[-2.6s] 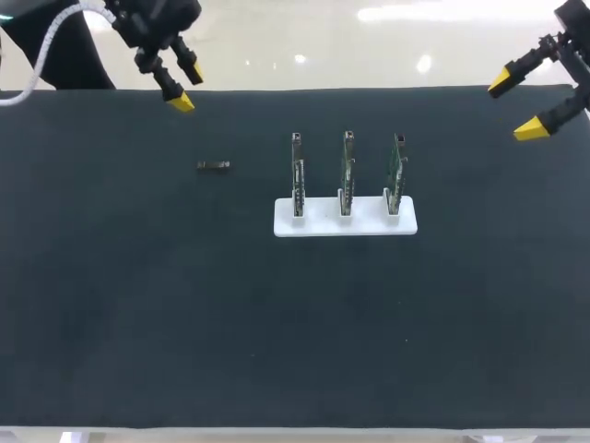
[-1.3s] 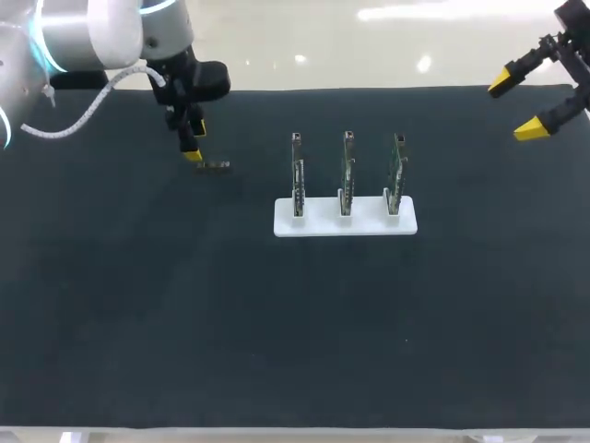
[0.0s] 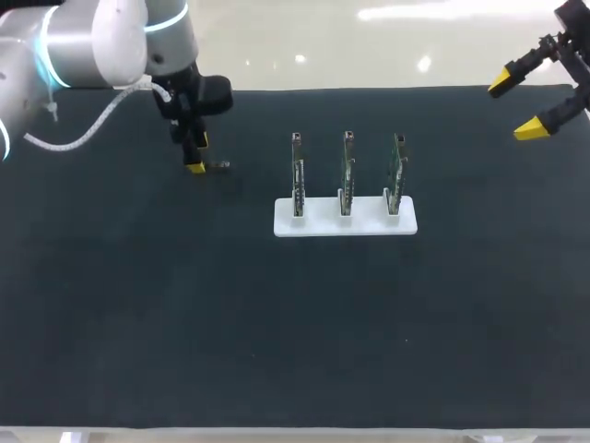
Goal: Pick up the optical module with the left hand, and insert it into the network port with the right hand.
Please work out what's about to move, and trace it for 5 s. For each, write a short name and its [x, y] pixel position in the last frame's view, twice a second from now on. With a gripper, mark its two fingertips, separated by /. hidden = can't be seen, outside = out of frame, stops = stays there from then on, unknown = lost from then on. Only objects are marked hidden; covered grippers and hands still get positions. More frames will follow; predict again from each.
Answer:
small metal optical module: [213, 167] [213, 167] [216, 165] [206, 135] [197, 105] [196, 83] [227, 91] [257, 99] [282, 103] [298, 101] [313, 99]
robot's left gripper: [203, 143]/[198, 174] [202, 150]/[197, 178] [204, 159]/[202, 173] [205, 125]/[202, 137] [195, 86]/[190, 99] [187, 85]/[181, 99] [204, 82]/[198, 95] [258, 100]/[249, 114] [288, 112]/[282, 128] [293, 108]/[292, 124] [316, 102]/[318, 119]

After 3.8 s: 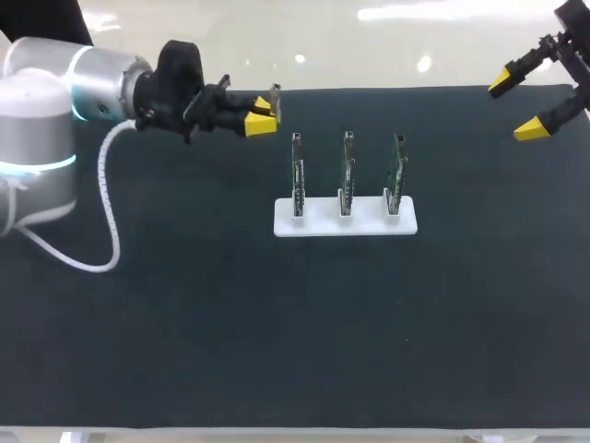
small metal optical module: [276, 104] [291, 102] [307, 100] [323, 98] stops
robot's left gripper: [282, 112]/[274, 127] [288, 108]/[284, 124] [309, 103]/[310, 120] [321, 104]/[324, 121] stops
robot's right gripper: [515, 135]/[492, 95] [515, 135]/[492, 95] [515, 135]/[492, 95] [515, 135]/[492, 95] [515, 135]/[492, 95] [514, 134]/[491, 95] [441, 109]/[428, 74] [386, 101]/[377, 64] [359, 86]/[354, 53] [341, 92]/[338, 56] [345, 98]/[340, 62]

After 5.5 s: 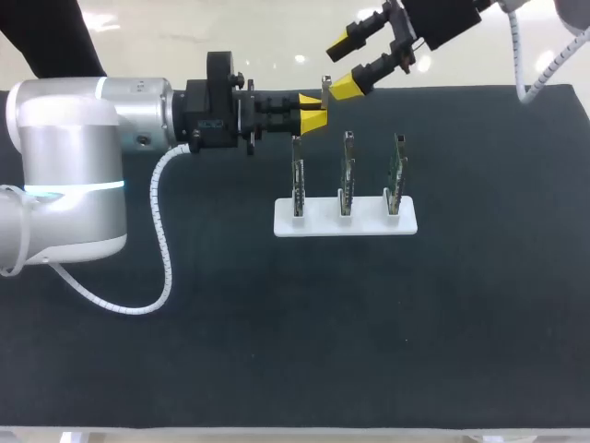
small metal optical module: [325, 97] [325, 97] [325, 97] [325, 97] [325, 97] [325, 98] [326, 98] [323, 97] [323, 95] [346, 101] [367, 106]
robot's left gripper: [324, 104]/[326, 120] [324, 104]/[326, 120] [324, 104]/[326, 120] [324, 104]/[326, 120] [324, 102]/[326, 122] [322, 93]/[328, 132] [288, 91]/[290, 130] [253, 83]/[247, 123] [253, 80]/[243, 119] stops
robot's right gripper: [335, 93]/[332, 58] [326, 97]/[325, 61] [325, 93]/[325, 70] [321, 90]/[322, 74] [322, 87]/[322, 81] [323, 90]/[323, 83] [324, 90]/[324, 84] [320, 90]/[321, 84] [319, 86]/[320, 80] [342, 93]/[342, 87] [371, 97]/[370, 91]

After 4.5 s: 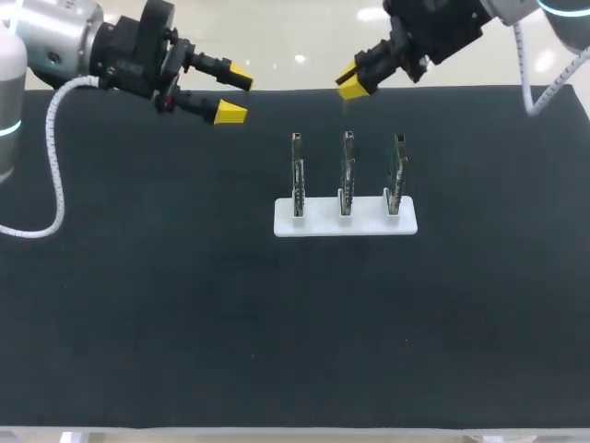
small metal optical module: [346, 101] [367, 106] [388, 112] [401, 117] [402, 119] stops
robot's right gripper: [342, 93]/[342, 87] [371, 97]/[370, 91] [394, 100]/[392, 94] [398, 109]/[396, 104] [400, 111]/[398, 106] stops

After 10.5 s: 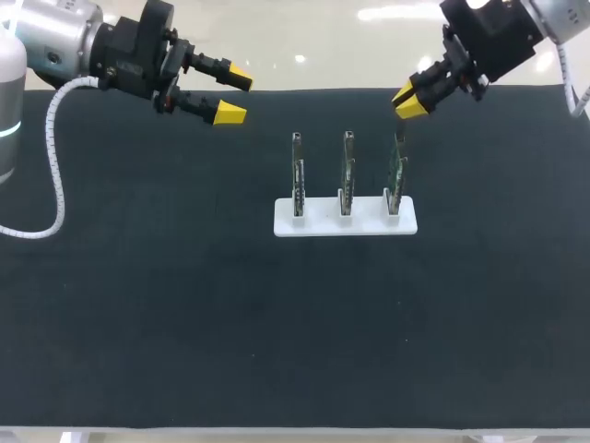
small metal optical module: [402, 120] [402, 121] [403, 122] [403, 122] [403, 122] [401, 123] [404, 127] [404, 128] [404, 128] [404, 129] [401, 137]
robot's right gripper: [400, 113]/[398, 107] [400, 113]/[398, 107] [401, 114]/[399, 108] [401, 114]/[399, 108] [401, 113]/[400, 107] [400, 114]/[398, 108] [401, 121]/[397, 105] [410, 123]/[401, 94] [404, 105]/[403, 103] [403, 108]/[403, 108] [401, 119]/[401, 119]

